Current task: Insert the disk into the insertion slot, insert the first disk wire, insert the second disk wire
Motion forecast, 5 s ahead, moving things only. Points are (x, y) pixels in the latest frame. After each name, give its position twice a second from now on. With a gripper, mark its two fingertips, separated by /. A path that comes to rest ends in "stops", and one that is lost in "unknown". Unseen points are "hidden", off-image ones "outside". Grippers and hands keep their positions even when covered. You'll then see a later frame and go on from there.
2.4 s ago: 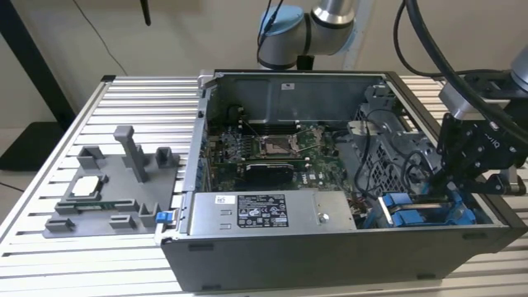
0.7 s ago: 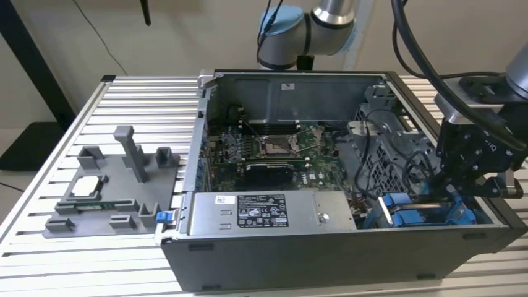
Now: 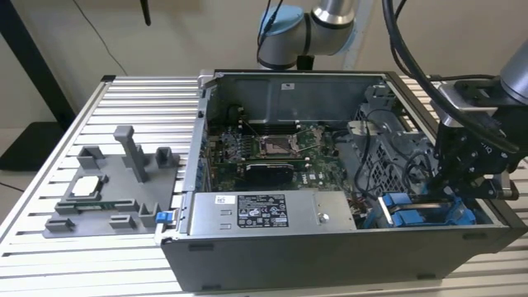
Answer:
gripper: (436, 194)/(436, 194) (428, 165)/(455, 216) (434, 157)/(463, 208) (439, 149)/(470, 200) (441, 145)/(473, 197) (442, 144)/(474, 195) (446, 144)/(478, 195) (451, 144)/(484, 195) (456, 143)/(490, 194) stops

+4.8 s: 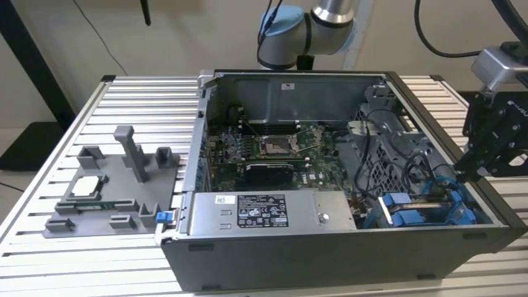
gripper: (457, 144)/(491, 195) (458, 145)/(492, 196) (459, 146)/(493, 197) (458, 147)/(491, 198) (457, 148)/(490, 199) (465, 177)/(465, 177) (465, 177)/(465, 177) (465, 176)/(465, 176) (466, 173)/(466, 173) (464, 169)/(464, 169) (463, 165)/(463, 165)

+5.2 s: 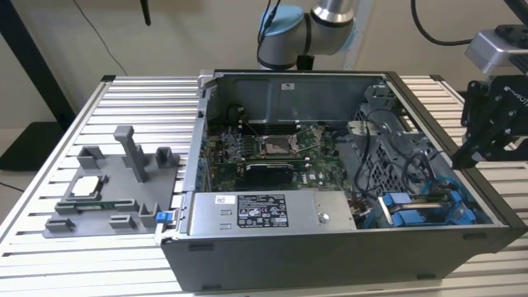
black disk cable: (420, 163) (419, 161) (419, 159) (417, 158) (415, 158) (412, 158) (408, 159) (405, 160) stops
gripper: (463, 163)/(463, 163) (463, 157)/(463, 157) (463, 152)/(463, 152) (460, 149)/(460, 149) (449, 149)/(449, 149) (436, 149)/(436, 149) (425, 151)/(425, 151) (420, 155)/(420, 155) (418, 158)/(418, 158) stops

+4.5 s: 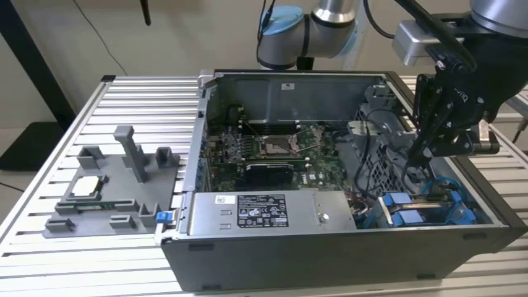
black disk cable: (403, 162) (402, 162) (401, 163) (400, 164) (400, 166) (399, 168) (400, 170) (400, 172) stops
gripper: (417, 159)/(417, 159) (417, 160)/(417, 160) (416, 161)/(416, 161) (415, 163)/(415, 163) (414, 166)/(414, 166) (413, 170)/(413, 170) (412, 176)/(412, 176) (413, 179)/(413, 179) (414, 181)/(414, 181) (416, 183)/(416, 183) (420, 183)/(420, 183)

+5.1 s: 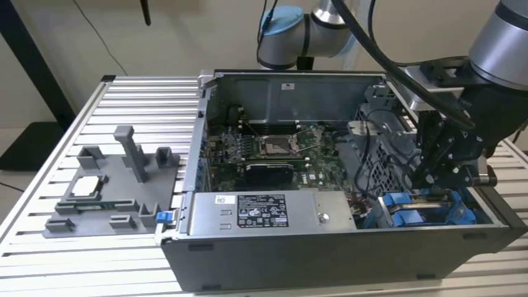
gripper: (421, 183)/(421, 183) (423, 184)/(423, 184) (424, 185)/(424, 185) (426, 186)/(426, 186) (428, 187)/(428, 187) stops

